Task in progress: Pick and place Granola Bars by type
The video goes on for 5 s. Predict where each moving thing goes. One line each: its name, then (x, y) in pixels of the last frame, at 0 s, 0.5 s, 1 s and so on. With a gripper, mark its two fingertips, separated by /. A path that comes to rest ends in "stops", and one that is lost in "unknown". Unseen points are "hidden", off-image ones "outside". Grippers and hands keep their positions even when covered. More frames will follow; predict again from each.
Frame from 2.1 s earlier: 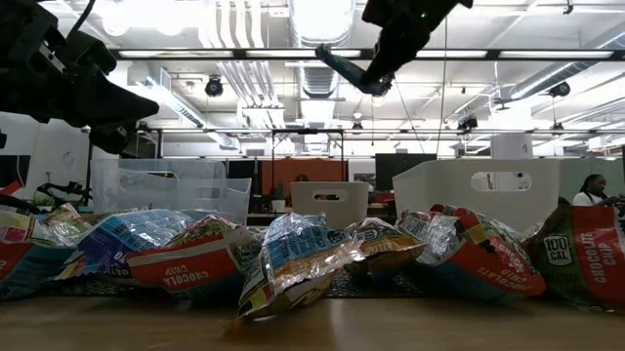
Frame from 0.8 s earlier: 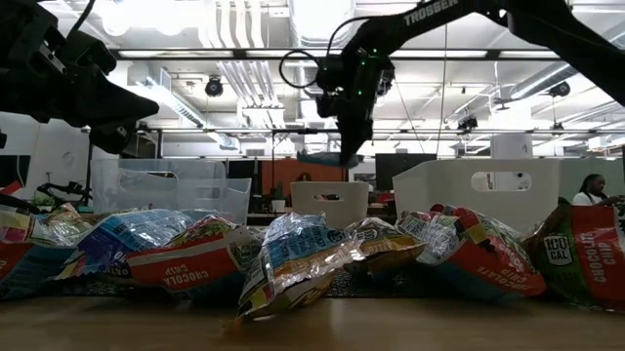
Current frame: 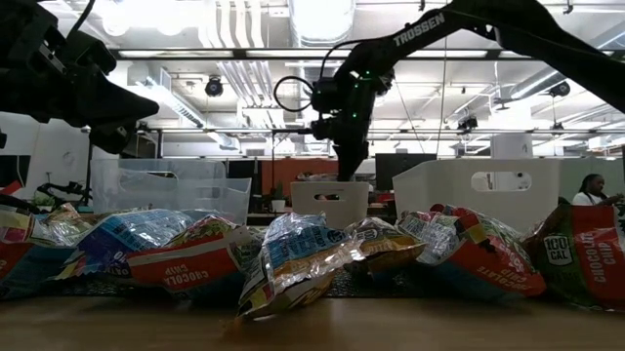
blue-wrapped granola bar: (328, 180) (326, 181) (327, 182) (329, 189) (331, 197) (331, 208) hidden hidden hidden hidden hidden
robot's right gripper: (340, 186)/(341, 187) (338, 186)/(339, 187) (339, 186)/(339, 187) (344, 191)/(345, 192) (339, 190)/(339, 191) (340, 193)/(342, 197) (337, 180)/(337, 183) (327, 143)/(327, 143) (353, 102)/(353, 102) (420, 55)/(420, 55) outside

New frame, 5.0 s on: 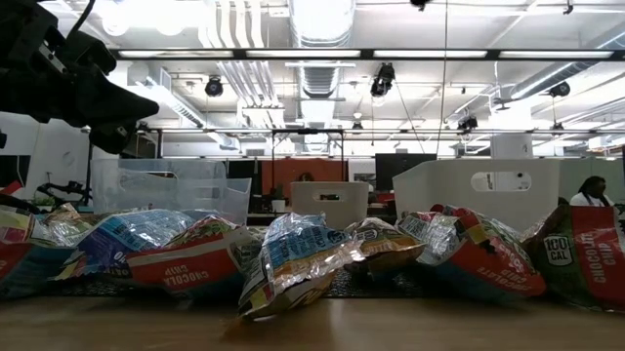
robot's right gripper: outside outside outside outside outside outside (499, 25)/(499, 25) (477, 47)/(437, 47) (529, 107)/(440, 104) (571, 167)/(489, 163) (553, 166)/(471, 155)

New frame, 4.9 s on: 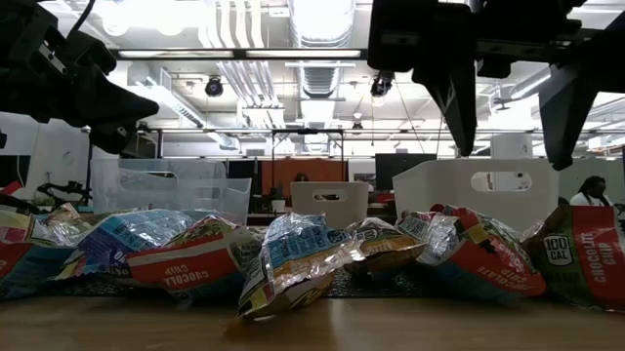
blue granola bar with red ends: (474, 231) (474, 231) (474, 231) (474, 231) (475, 231) (482, 231) (495, 232) (491, 233) (488, 233) (492, 233) (482, 193)
green and red chocolate chip bar: (588, 256) (588, 256) (588, 256) (583, 255) (578, 254) (591, 255) (605, 254) (596, 256) (590, 257) (595, 256) (599, 255)
robot's right gripper: (555, 164)/(473, 154) (542, 191)/(461, 180) (538, 233)/(459, 225) (525, 239)/(452, 231) (535, 239)/(459, 230) (537, 240)/(474, 233) (533, 241)/(489, 237) (526, 247)/(476, 242) (536, 254)/(476, 248) (520, 254)/(492, 251) (516, 247)/(501, 245)

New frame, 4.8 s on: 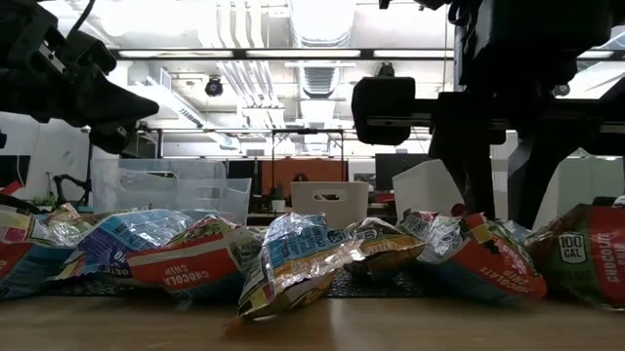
blue granola bar with red ends: (494, 233) (464, 132) (434, 42) (405, 11) (372, 19) (339, 27) (303, 42) (266, 61) (230, 81) (212, 84) (214, 102)
robot's right gripper: (515, 252)/(499, 250) (500, 198)/(485, 197) (442, 58)/(431, 59) (418, 19)/(410, 22) (373, 23)/(369, 26) (353, 30)/(351, 33) (312, 46)/(312, 48) (260, 60)/(261, 62) (233, 90)/(235, 92) (227, 85)/(229, 88) (229, 107)/(231, 109)

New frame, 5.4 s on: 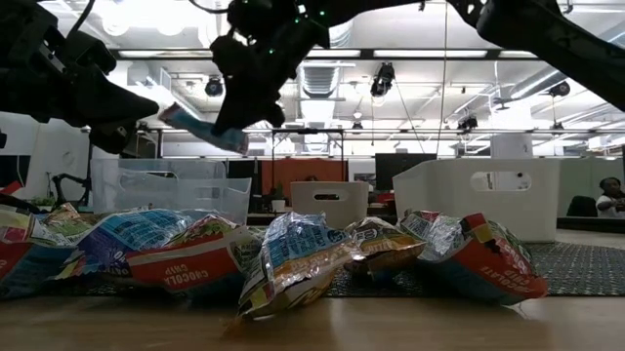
blue granola bar with red ends: (204, 130) (201, 135) (205, 151) (194, 146) (199, 162) (200, 190) (200, 213) stops
robot's right gripper: (217, 132)/(219, 134) (214, 139)/(216, 141) (217, 156)/(219, 157) (206, 152)/(208, 154) (210, 166)/(213, 167) (212, 171)/(214, 173) (218, 176)/(223, 179) (214, 167)/(220, 170) (230, 118)/(230, 118) (288, 48)/(288, 48) outside

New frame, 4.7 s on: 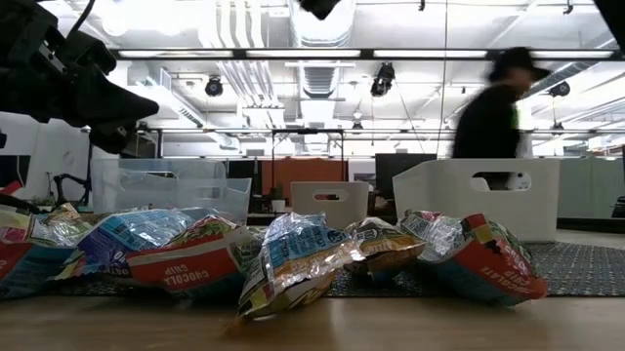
robot's right gripper: (308, 9)/(308, 9) outside outside outside outside (504, 35)/(430, 35) (517, 107)/(426, 95) (498, 176)/(413, 156) (470, 197)/(392, 181) (488, 219)/(409, 208) (488, 230)/(413, 219)

